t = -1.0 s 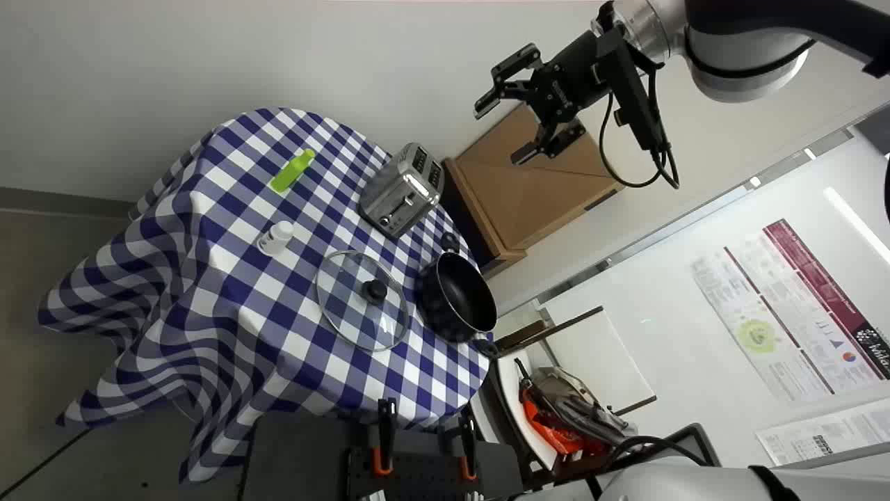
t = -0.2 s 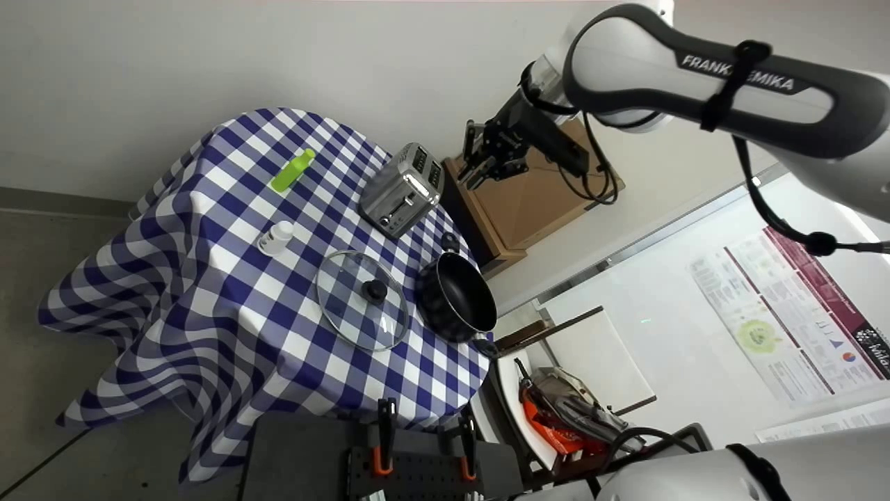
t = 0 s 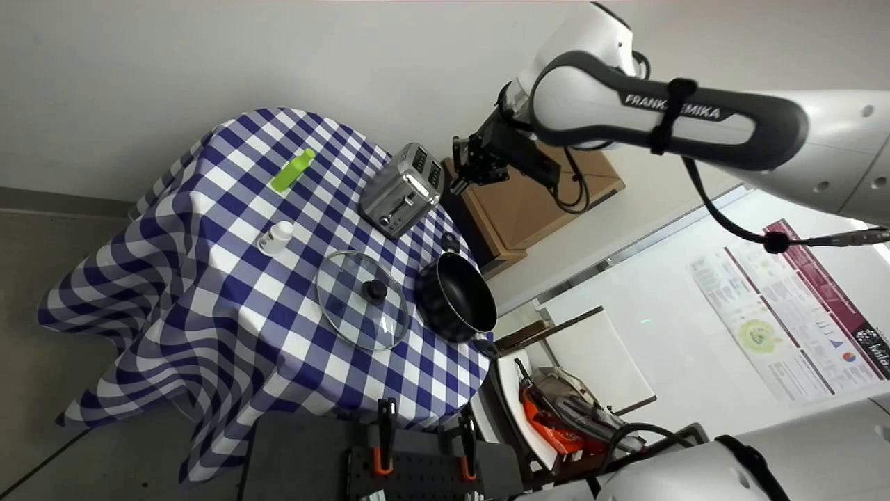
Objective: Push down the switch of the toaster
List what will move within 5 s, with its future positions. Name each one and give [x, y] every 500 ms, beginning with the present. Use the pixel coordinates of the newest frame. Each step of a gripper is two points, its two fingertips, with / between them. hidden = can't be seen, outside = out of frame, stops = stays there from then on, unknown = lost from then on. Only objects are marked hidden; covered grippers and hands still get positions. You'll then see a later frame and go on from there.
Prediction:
black toaster lever: [407, 200] [407, 200] [407, 200] [407, 200] [407, 200] [405, 203] [396, 212] stops
gripper: [455, 189]/[454, 189] [435, 198]/[435, 198] [425, 198]/[425, 198] [424, 198]/[424, 197] [416, 197]/[416, 197] [405, 198]/[404, 198] [394, 204]/[394, 204] [388, 209]/[388, 209] [388, 210]/[388, 210] [381, 205]/[381, 204] [368, 165]/[368, 165]

